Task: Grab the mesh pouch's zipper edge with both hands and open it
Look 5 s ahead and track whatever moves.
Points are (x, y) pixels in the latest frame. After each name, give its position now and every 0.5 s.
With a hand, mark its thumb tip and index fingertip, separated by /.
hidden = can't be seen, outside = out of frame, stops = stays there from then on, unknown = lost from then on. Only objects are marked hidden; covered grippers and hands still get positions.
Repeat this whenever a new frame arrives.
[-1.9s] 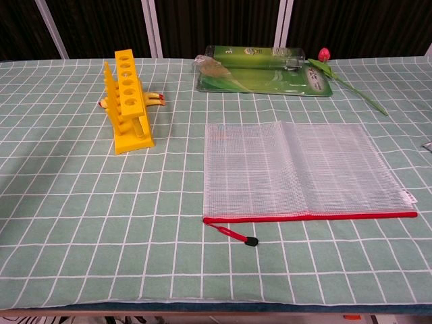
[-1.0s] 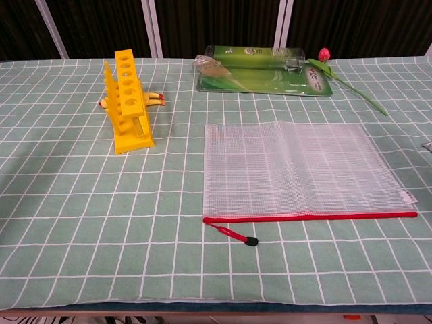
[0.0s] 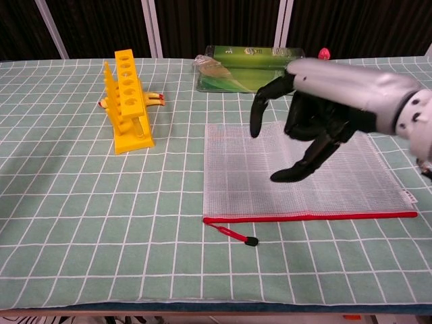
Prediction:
translucent mesh pouch with red zipper: (300, 173) (300, 173) (300, 173) (300, 173) (300, 173) (300, 173) (300, 173) (301, 171) (315, 163) (323, 158) (324, 157)
left robot hand: outside outside outside outside outside outside outside outside outside (108, 70)/(144, 22) (169, 88)/(200, 56)
right robot hand: (273, 178)/(254, 136) (240, 211)/(232, 187) (237, 232)/(233, 213) (238, 244)/(236, 226) (238, 243)/(238, 229) (242, 241)/(243, 232) (241, 237)/(243, 230) (243, 195)/(244, 188) (256, 128)/(257, 121) (259, 92)/(260, 85) (256, 80)/(257, 73)

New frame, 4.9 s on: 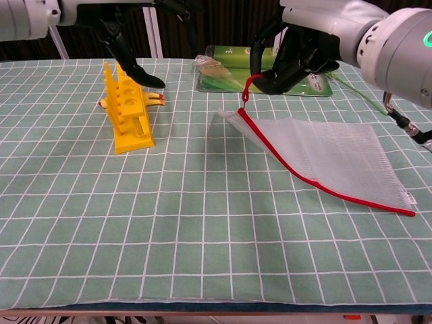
translucent mesh pouch with red zipper: (324, 157) (325, 156) (326, 156) (326, 156) (327, 156) (327, 155) (327, 154) (322, 142) (316, 129) (304, 112) (288, 87)
left robot hand: (163, 85)/(194, 52) (196, 100)/(220, 74) (225, 111)/(240, 92) (240, 112)/(248, 101) (244, 110)/(252, 99) (250, 109)/(256, 101) (254, 105)/(259, 96) (256, 84)/(261, 75) (260, 62)/(264, 53) (267, 38)/(271, 28) (257, 7)/(261, 0)
right robot hand: (254, 81)/(256, 74) (262, 78)/(263, 71) (269, 76)/(271, 68) (276, 74)/(277, 67) (279, 74)/(281, 66) (281, 76)/(282, 68) (283, 76)/(285, 68) (294, 82)/(296, 74) (304, 87)/(306, 80) (312, 93)/(314, 85) (340, 82)/(342, 74)

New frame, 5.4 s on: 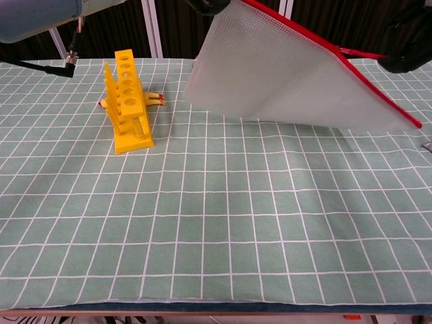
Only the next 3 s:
translucent mesh pouch with red zipper: (289, 76) (296, 65) (297, 63) (300, 75) (304, 127) (303, 186) (303, 186)
left robot hand: (227, 2)/(233, 0) (206, 3)/(211, 0) (191, 2)/(197, 0) (184, 23)/(199, 0) (167, 47)/(192, 0) (144, 53)/(169, 0) outside

